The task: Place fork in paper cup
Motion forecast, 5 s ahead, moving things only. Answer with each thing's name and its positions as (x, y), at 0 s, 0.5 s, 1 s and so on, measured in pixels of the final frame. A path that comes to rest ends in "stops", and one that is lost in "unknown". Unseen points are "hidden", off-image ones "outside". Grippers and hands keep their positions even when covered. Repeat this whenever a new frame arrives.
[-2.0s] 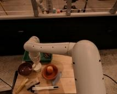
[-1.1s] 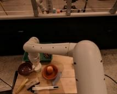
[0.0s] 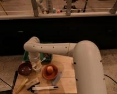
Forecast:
white paper cup: (37, 67) (40, 67) (41, 67) stops

